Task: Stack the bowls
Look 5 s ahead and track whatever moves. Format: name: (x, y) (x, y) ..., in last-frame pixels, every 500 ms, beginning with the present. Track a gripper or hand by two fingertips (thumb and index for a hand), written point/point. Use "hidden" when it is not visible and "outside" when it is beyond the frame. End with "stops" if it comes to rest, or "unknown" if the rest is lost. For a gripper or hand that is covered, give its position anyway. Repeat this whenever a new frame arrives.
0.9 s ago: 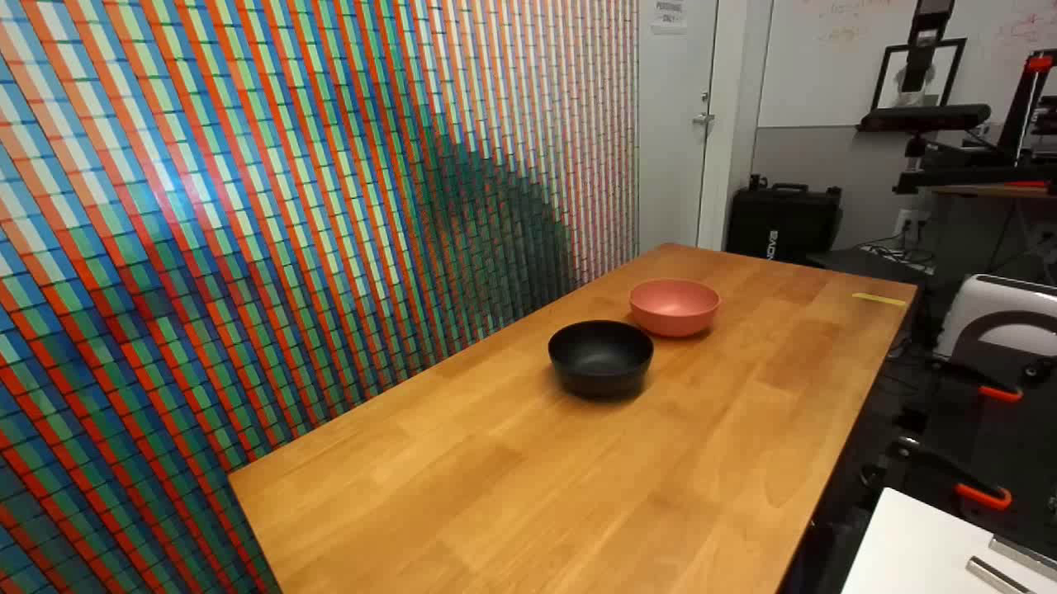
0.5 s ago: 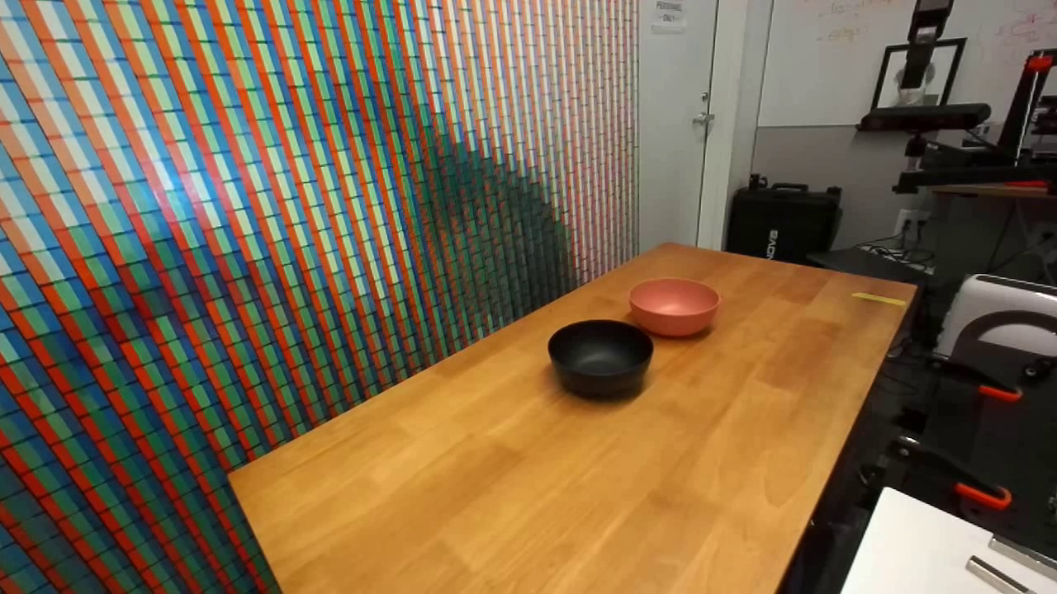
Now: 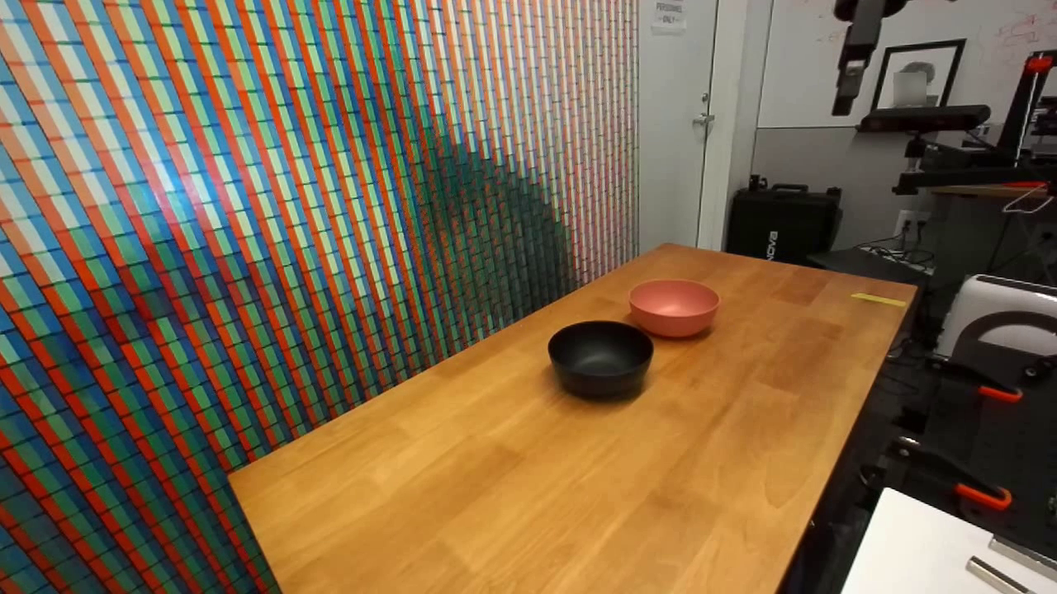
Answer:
black bowl: (601, 358) (601, 358) (601, 358) (601, 358) (601, 358) (604, 358) (611, 352) (600, 336) (597, 308) (634, 273) (679, 270)
human hand: outside (1006, 155)/(984, 191) (999, 195)/(978, 224) (1020, 217)/(997, 247) (1022, 228)/(1002, 258) (1017, 224)/(996, 254) (1009, 223)/(991, 248) (1010, 198)/(992, 215) outside outside outside
gripper: (844, 113)/(850, 99) (721, 193)/(724, 191) (648, 263)/(641, 275) (632, 298)/(624, 318) (635, 322)/(628, 342) (631, 332)/(628, 338) (628, 328)/(627, 329) (621, 316)/(621, 317) (612, 288)/(612, 289) (654, 247)/(653, 247) (713, 250)/(711, 251)

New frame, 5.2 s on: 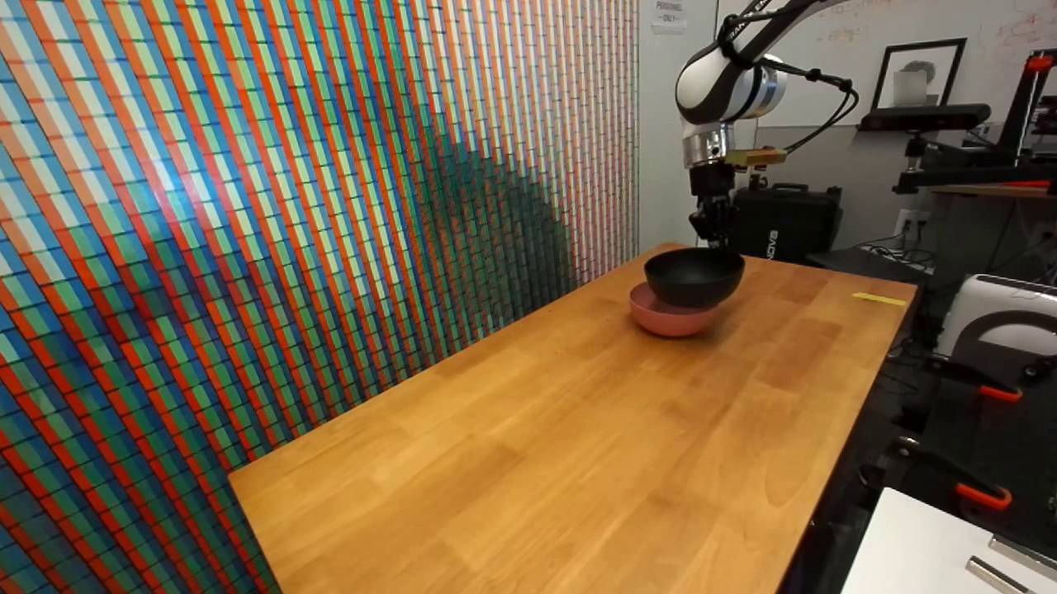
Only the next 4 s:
black bowl: (694, 279) (682, 283) (674, 297) stops
human hand: outside (1054, 214)/(1045, 229) (1054, 208)/(1044, 223) (1054, 174)/(1044, 191) (1054, 141)/(1045, 158) (1054, 119)/(1045, 137) outside outside outside
gripper: (722, 259)/(721, 260) (709, 265)/(708, 265) (712, 268)/(705, 270) (708, 255)/(687, 263) (668, 241)/(645, 247) (659, 217)/(641, 225) (677, 173)/(662, 183) (684, 157)/(667, 166) (684, 157)/(667, 167)

